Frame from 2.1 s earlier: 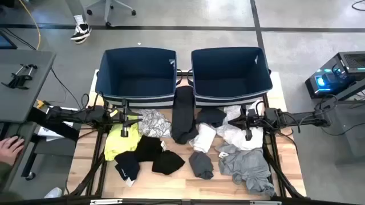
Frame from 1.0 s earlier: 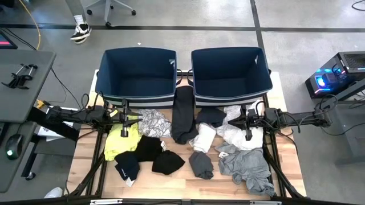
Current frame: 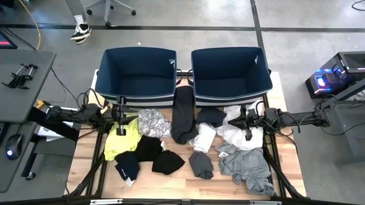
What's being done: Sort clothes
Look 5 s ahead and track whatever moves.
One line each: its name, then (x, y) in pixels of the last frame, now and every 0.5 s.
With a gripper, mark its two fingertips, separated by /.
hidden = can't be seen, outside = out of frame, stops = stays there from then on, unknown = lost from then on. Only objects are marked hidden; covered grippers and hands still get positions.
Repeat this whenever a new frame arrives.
black garment with white tag: (149, 149) (149, 149) (149, 149) (149, 149) (152, 150) (161, 148) (177, 116) (153, 80) (147, 77) (145, 81) (143, 86)
plain black garment: (168, 162) (168, 162) (168, 162) (168, 162) (169, 164) (174, 169) (177, 170) stops
robot's left gripper: (138, 112)/(138, 116) (148, 109)/(148, 112) (163, 130)/(164, 133) (149, 143)/(151, 150) (155, 145)/(155, 152) (162, 152)/(162, 152) (176, 102)/(176, 102) (151, 71)/(151, 71) (144, 84)/(145, 84) (139, 76)/(144, 81) (149, 89)/(150, 96)

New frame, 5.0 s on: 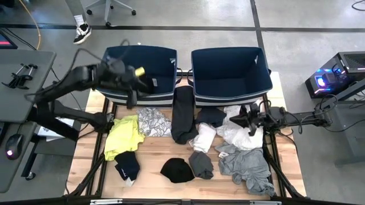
plain black garment: (177, 170) (177, 170) (177, 170) (175, 169) (170, 154) (173, 114) (158, 67) (147, 81) (148, 86) stops
robot's left gripper: (149, 89)/(150, 96) (164, 142)/(164, 148) (178, 160)/(178, 169) (178, 165)/(177, 171) (171, 150)/(171, 150) (170, 110)/(170, 110) (149, 64)/(149, 64) (142, 79)/(142, 80) (138, 79)/(145, 84) (135, 71)/(141, 78) (136, 73)/(141, 81)
robot's right gripper: (229, 119)/(229, 119) (237, 113)/(237, 113) (236, 114)/(236, 114) (236, 114)/(236, 114) (236, 116)/(236, 116) (230, 116)/(230, 116) (218, 108)/(218, 108) (204, 110)/(204, 110) (202, 120)/(202, 120) (228, 134)/(230, 130) (241, 135)/(253, 128)

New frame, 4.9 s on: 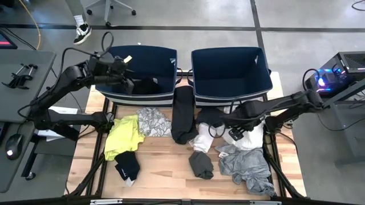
large white shirt: (241, 128) (242, 128) (240, 125) (221, 102) (233, 51) (221, 80) (221, 87) stops
robot's left gripper: (135, 73)/(141, 80) (137, 75)/(142, 83) (137, 74)/(143, 82) (138, 72)/(144, 80) (140, 67)/(146, 76) (140, 67)/(146, 75) (140, 67)/(146, 75) (140, 67)/(146, 75) (140, 67)/(146, 75) (139, 72)/(144, 80) (139, 77)/(144, 86)
robot's right gripper: (241, 135)/(252, 127) (239, 139)/(245, 136) (241, 127)/(242, 126) (237, 86)/(238, 85) (246, 53)/(247, 52) (229, 75)/(230, 74) (226, 90)/(232, 87) (230, 67)/(239, 62) (215, 117)/(218, 106) (208, 146)/(208, 137) (205, 141)/(206, 137)

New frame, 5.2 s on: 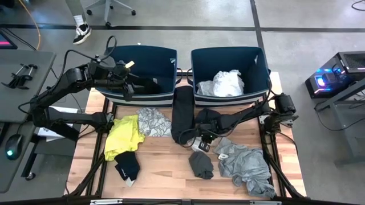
small white garment: (201, 140) (199, 124) (225, 67) (227, 73) (229, 78) stops
gray and white patterned garment: (153, 123) (153, 123) (153, 123) (153, 123) (153, 123) (153, 123) (153, 123) (154, 124) (158, 127) (163, 127) (176, 109)
small dark gray garment: (201, 165) (201, 173) stops
robot's left gripper: (140, 78)/(144, 87) (140, 78)/(144, 87) (140, 78)/(145, 87) (139, 76)/(144, 84) (137, 74)/(144, 81) (137, 72)/(144, 79) (140, 109)/(138, 120) (148, 121)/(149, 131) (154, 127)/(156, 134) (156, 128)/(156, 128) (167, 103)/(167, 103)
robot's right gripper: (206, 141)/(206, 141) (205, 121)/(205, 121) (233, 65)/(234, 65) (229, 84)/(235, 82) (230, 76)/(238, 72) (222, 101)/(224, 92) (212, 131)/(215, 124) (211, 124)/(215, 118) (213, 126)/(217, 118) (201, 119)/(202, 110) (183, 103)/(184, 92)

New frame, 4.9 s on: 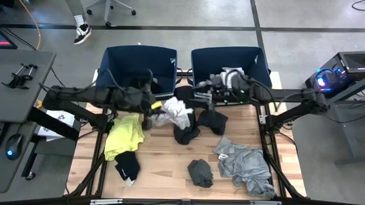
gray and white patterned garment: (173, 113) (190, 94) (207, 75) (222, 73) (221, 81) (217, 80) (212, 83) stops
robot's left gripper: (165, 108)/(165, 108) (172, 90)/(172, 90) (156, 81)/(157, 88) (149, 81)/(151, 88) (148, 84)/(150, 90) (147, 87)/(149, 93) (143, 100)/(145, 106) (126, 114)/(130, 117) (124, 126)/(132, 130) (128, 129)/(134, 134) (140, 130)/(140, 130)
robot's right gripper: (189, 101)/(190, 91) (168, 104)/(169, 95) (197, 66)/(198, 65) (228, 77)/(229, 76) (224, 91)/(227, 89) (223, 70)/(229, 66) (202, 88)/(205, 81) (207, 90)/(211, 82) (210, 92)/(214, 83) (210, 92)/(214, 83) (200, 95)/(203, 87)

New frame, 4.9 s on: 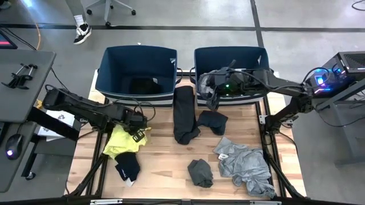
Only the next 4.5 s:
neon yellow shirt: (125, 138) (149, 125) (160, 105) (171, 89) (212, 63) (247, 43) (231, 59) (226, 77) (226, 80) (226, 80)
robot's left gripper: (135, 131)/(136, 131) (160, 113)/(160, 113) (167, 74)/(167, 74) (164, 63)/(164, 64) (146, 57)/(148, 66) (151, 61)/(153, 69) (154, 64)/(156, 72) (156, 67)/(158, 75) (156, 67)/(158, 75) (157, 71)/(159, 78)
robot's right gripper: (203, 94)/(207, 86) (189, 97)/(192, 85) (169, 111)/(165, 98) (165, 97)/(165, 96) (231, 10)/(231, 10) outside (230, 56)/(231, 56) (221, 85)/(221, 85) (222, 87)/(226, 84) (220, 70)/(227, 66)

